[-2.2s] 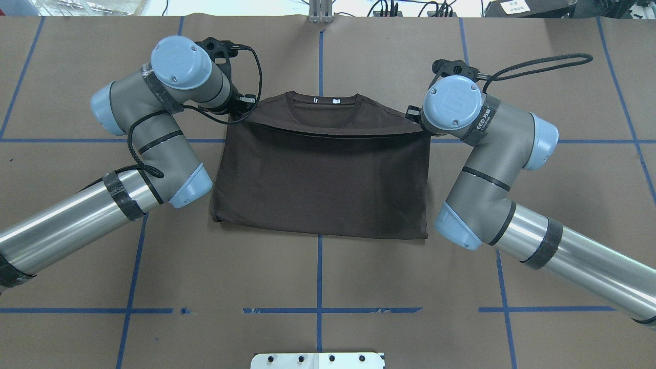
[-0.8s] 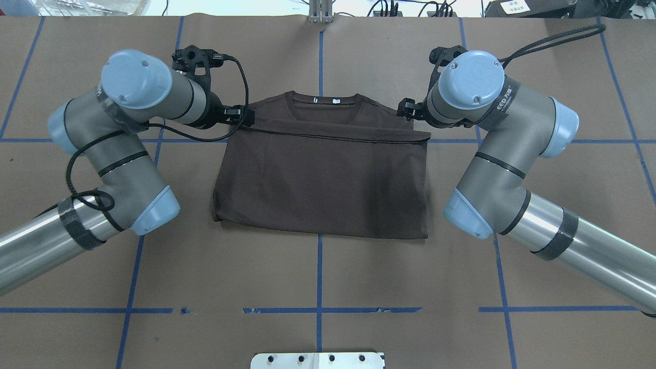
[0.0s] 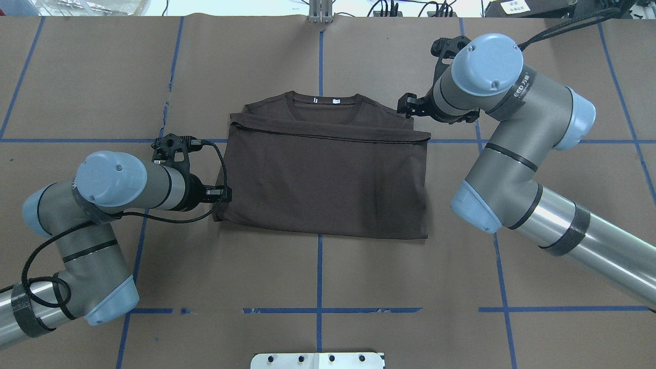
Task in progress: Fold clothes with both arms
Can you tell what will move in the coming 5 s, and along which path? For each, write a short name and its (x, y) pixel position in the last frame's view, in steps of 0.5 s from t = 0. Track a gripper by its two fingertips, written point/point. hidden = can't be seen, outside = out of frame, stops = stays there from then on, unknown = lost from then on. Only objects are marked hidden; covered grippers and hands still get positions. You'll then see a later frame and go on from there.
dark brown t-shirt: (322, 168) (322, 168) (315, 164) (308, 160) (295, 143) (281, 129) (274, 125) stops
robot's left gripper: (209, 198)/(230, 197) (214, 209)/(232, 208) (228, 216)/(231, 216) (206, 176)/(207, 176) (197, 103)/(198, 103) (184, 64)/(191, 65) (157, 71)/(185, 80) (151, 74)/(182, 85) (153, 77)/(183, 87) (148, 82)/(179, 92) (147, 83)/(178, 93)
robot's right gripper: (409, 115)/(448, 120) (410, 115)/(449, 120) (410, 115)/(449, 120) (410, 115)/(450, 121) (411, 116)/(450, 121) (405, 119)/(445, 124) (372, 126)/(408, 132) (350, 120)/(378, 125) (345, 120)/(366, 124) (345, 124)/(365, 128) (346, 127)/(366, 131)

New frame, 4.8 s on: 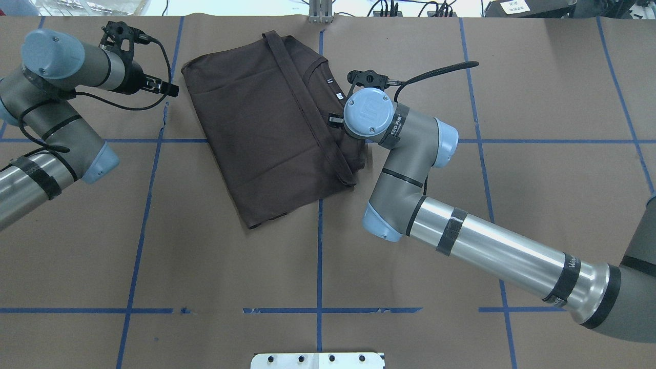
dark brown t-shirt: (274, 125) (274, 125) (274, 125) (282, 130) (323, 157) (349, 173) (359, 178) stops
robot's right gripper: (346, 127)/(366, 130) (346, 129)/(365, 132) (354, 131)/(356, 131) (358, 134)/(359, 134) (397, 179)/(397, 179) (432, 213)/(433, 213) (411, 223)/(439, 222) (391, 256)/(429, 248) (398, 261)/(410, 257) (395, 267)/(406, 263) (394, 269)/(405, 265)

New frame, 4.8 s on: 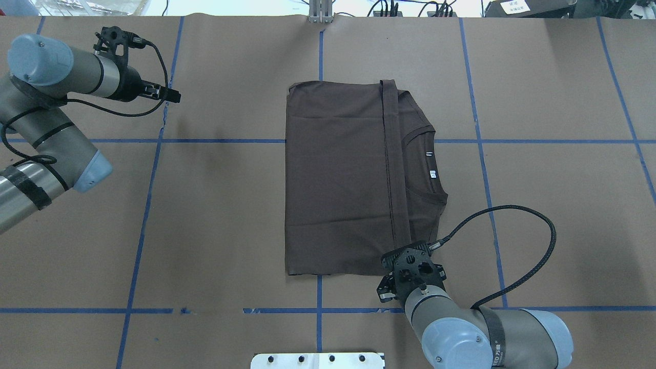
robot's right gripper: (394, 269)/(406, 265) (395, 266)/(405, 262) (400, 262)/(401, 261) (399, 261)/(399, 261) (401, 266)/(411, 262) (402, 270)/(412, 266) (393, 271)/(404, 267) (397, 270)/(408, 266) (402, 267)/(405, 266) (410, 258)/(411, 258) (429, 267)/(430, 267)

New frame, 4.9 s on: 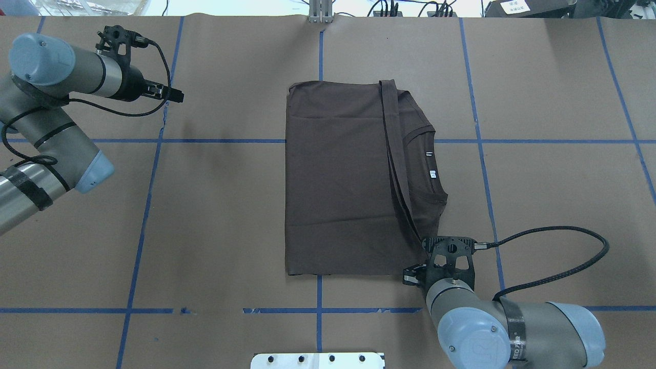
robot's left gripper: (152, 90)/(183, 99) (152, 91)/(183, 99) (153, 90)/(184, 98) (160, 91)/(191, 97) (196, 141)/(226, 140) (243, 229)/(273, 216) (283, 271)/(303, 259) (288, 274)/(309, 263) (290, 276)/(311, 265) (293, 279)/(314, 267) (302, 276)/(311, 271)
robot's right gripper: (428, 264)/(429, 264) (434, 278)/(435, 278) (416, 272)/(434, 275) (414, 230)/(456, 232) (418, 219)/(458, 225) (429, 219)/(466, 228) stops

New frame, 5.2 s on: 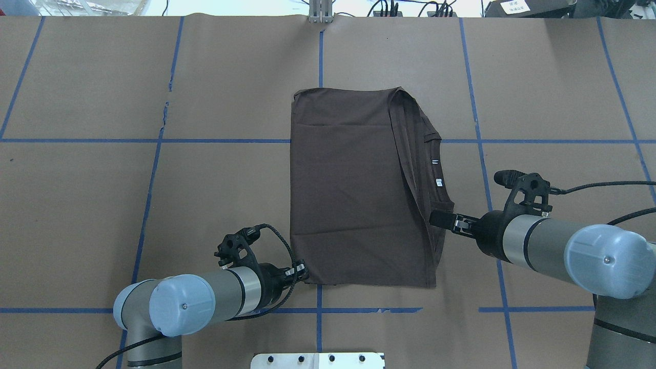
robot's left gripper: (306, 274)/(307, 273) (308, 273)/(308, 273) (307, 267)/(307, 266) (304, 260)/(304, 259) stops
robot's right gripper: (432, 217)/(469, 227) (431, 215)/(465, 228) (415, 208)/(446, 221) (419, 211)/(449, 223) (416, 230)/(445, 242) (415, 242)/(442, 254) (418, 249)/(441, 260) (419, 251)/(441, 261) (423, 253)/(433, 258) (425, 255)/(426, 255) (425, 252)/(448, 261)

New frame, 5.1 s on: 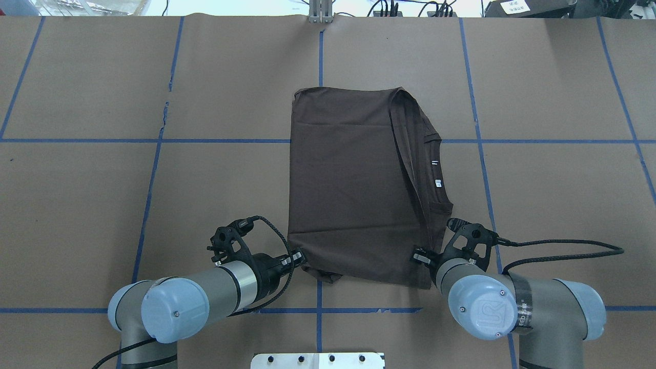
dark brown t-shirt: (365, 188) (365, 188) (365, 188) (365, 187) (365, 187) (365, 187) (364, 188) (362, 193) (359, 200) (346, 230) (341, 250)
robot's left gripper: (304, 257)/(305, 257) (305, 257)/(305, 257) (305, 257)/(305, 257) (305, 257)/(305, 257) (305, 256)/(305, 256) (306, 256)/(306, 255) (305, 256)/(306, 255) (306, 260)/(306, 260) (295, 267)/(296, 266) (267, 281)/(267, 280) (260, 287)/(261, 286)
robot's right gripper: (423, 251)/(450, 262) (415, 255)/(452, 268) (414, 259)/(447, 271) (415, 260)/(446, 271) (417, 260)/(437, 268) (424, 262)/(430, 264) (426, 260)/(427, 260) (421, 256)/(422, 256) (418, 255)/(418, 255) (427, 272)/(428, 272) (423, 275)/(424, 276)

